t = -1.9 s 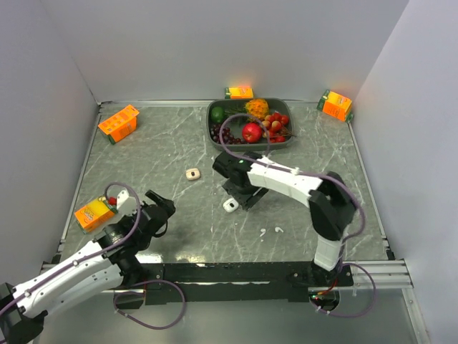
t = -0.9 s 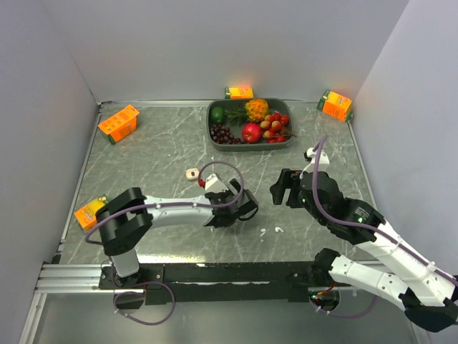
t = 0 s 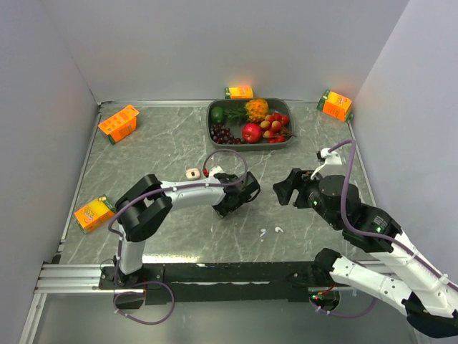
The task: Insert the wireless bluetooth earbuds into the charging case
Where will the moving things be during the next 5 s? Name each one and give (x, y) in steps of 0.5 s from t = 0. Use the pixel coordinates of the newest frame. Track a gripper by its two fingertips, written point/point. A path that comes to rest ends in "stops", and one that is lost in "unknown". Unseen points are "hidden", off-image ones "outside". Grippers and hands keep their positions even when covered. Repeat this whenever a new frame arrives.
white earbud charging case: hidden hidden hidden (221, 222) (230, 221) (233, 220) (234, 219) (233, 217) (230, 215) (227, 213) (225, 212)
robot's left gripper: (224, 212)/(241, 200) (224, 212)/(236, 204) (212, 220)/(226, 218) (215, 218)/(225, 227) (229, 214)/(235, 229) (232, 212)/(238, 228) (230, 211)/(236, 227) (228, 210)/(234, 226) (226, 209)/(232, 225) (223, 207)/(230, 222) (222, 206)/(229, 222)
robot's right gripper: (275, 185)/(296, 184) (277, 183)/(297, 183) (277, 183)/(297, 183) (264, 193)/(284, 188) (234, 210)/(251, 202) (226, 214)/(242, 205) (228, 213)/(244, 204) (230, 212)/(245, 202) (232, 211)/(248, 202) (236, 205)/(252, 197) (230, 205)/(243, 194)

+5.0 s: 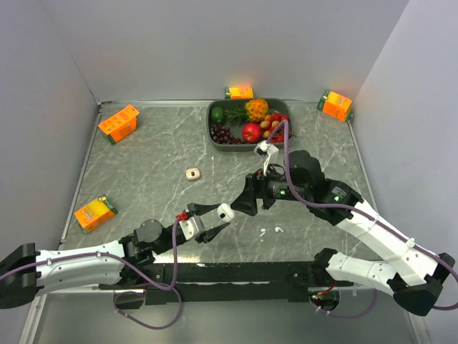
white earbud charging case: (225, 212) (225, 212) (225, 212) (224, 211) (224, 203) (230, 167) (223, 163) (221, 165) hidden hidden hidden
robot's left gripper: (222, 206)/(229, 222) (222, 206)/(229, 222) (223, 205)/(230, 221) (221, 205)/(228, 221) (220, 206)/(225, 216) (222, 210)/(222, 210) (201, 191)/(215, 201) (192, 160)/(215, 159) (211, 169)/(232, 167) (214, 169)/(222, 169) (217, 172)/(217, 172)
robot's right gripper: (231, 205)/(244, 194) (227, 210)/(240, 200) (227, 210)/(241, 201) (227, 210)/(240, 201) (229, 208)/(243, 199) (229, 208)/(243, 200) (241, 195)/(258, 192) (244, 191)/(262, 189) (247, 192)/(264, 190) (249, 194)/(266, 191) (253, 194)/(271, 191)

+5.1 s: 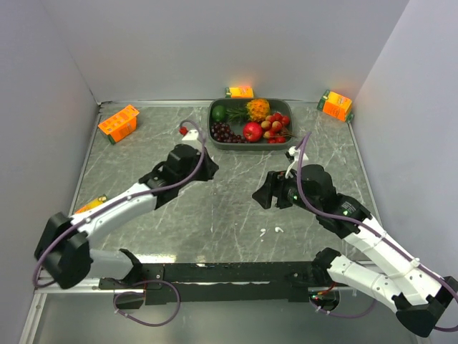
white earbud charging case: hidden (200, 128) (196, 130) hidden hidden hidden hidden (219, 199) (208, 232) (203, 235) hidden
robot's left gripper: (217, 167)/(217, 167) (192, 166)/(212, 163) (176, 137)/(192, 126) (179, 133)/(196, 123) (184, 136)/(201, 130) (183, 139)/(191, 137) (179, 155)/(188, 153) (224, 200)/(230, 206) (213, 195)/(220, 202) (186, 216)/(210, 212) (187, 234)/(212, 235)
robot's right gripper: (254, 194)/(271, 191) (252, 195)/(270, 192) (248, 194)/(265, 192) (242, 193)/(260, 191) (242, 193)/(259, 190) (242, 192)/(259, 190) (247, 191)/(264, 188) (257, 195)/(274, 192) (263, 199)/(280, 196) (260, 207)/(277, 204) (257, 208)/(273, 206)

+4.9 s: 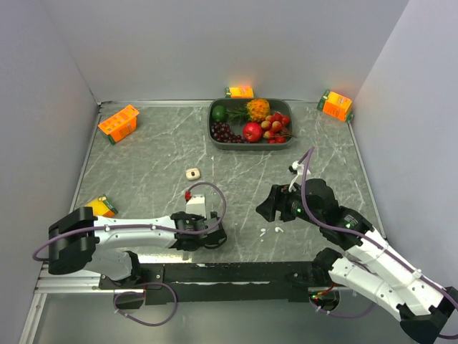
robot's left gripper: (186, 236)/(211, 235) (190, 232)/(214, 238) (194, 233)/(215, 240) (194, 236)/(212, 243) (199, 234)/(211, 239) (222, 216)/(229, 225) (223, 219)/(227, 234) (225, 221)/(228, 236) (225, 220)/(228, 235) (220, 201)/(234, 204) (207, 217)/(220, 213)
robot's right gripper: (257, 208)/(273, 205) (257, 209)/(274, 207) (258, 209)/(274, 207) (258, 210)/(274, 207) (258, 210)/(275, 207) (258, 203)/(275, 200) (243, 220)/(257, 212) (232, 219)/(247, 209) (228, 218)/(244, 207) (255, 202)/(276, 194) (261, 201)/(281, 196)

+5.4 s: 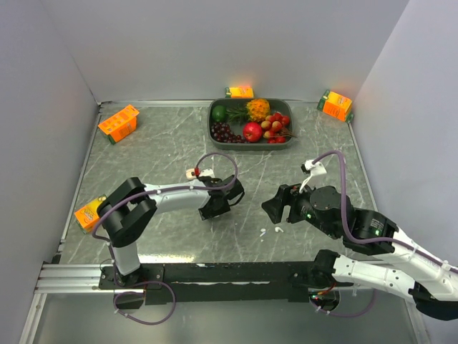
white earbud charging case: hidden (215, 213) hidden hidden hidden hidden hidden hidden (221, 219) (222, 222) (223, 224)
robot's left gripper: (207, 216)/(220, 211) (202, 213)/(226, 210) (193, 215)/(216, 221) (199, 211)/(222, 217) (202, 212)/(224, 218) (205, 213)/(222, 218) (205, 215)/(218, 219) (217, 218)/(223, 229) (223, 216)/(227, 232) (224, 218)/(227, 234) (225, 221)/(228, 237)
robot's right gripper: (262, 203)/(283, 198) (263, 204)/(283, 198) (264, 205)/(284, 199) (261, 205)/(282, 200) (261, 205)/(281, 199) (262, 205)/(282, 199) (263, 204)/(283, 199) (255, 204)/(273, 197) (237, 215)/(250, 206) (231, 215)/(244, 206) (224, 216)/(236, 206)

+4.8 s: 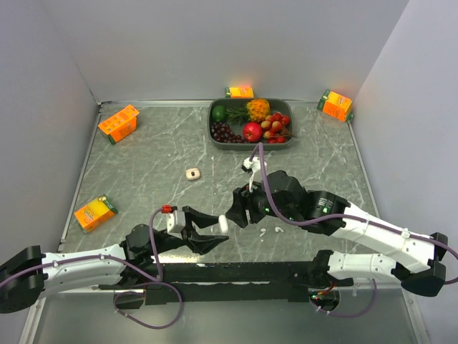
white earbud charging case: (223, 224) (223, 224) (221, 224) (220, 225) (219, 227) (217, 228) (216, 230) (215, 230) (216, 229) stops
robot's right gripper: (226, 215)/(238, 205) (225, 215)/(238, 205) (227, 215)/(240, 206) (225, 221)/(238, 211) (221, 225)/(233, 214) (221, 224)/(234, 213) (222, 222)/(237, 211) (212, 230)/(223, 223) (214, 227)/(226, 224) (213, 225)/(220, 224) (214, 224)/(221, 223)

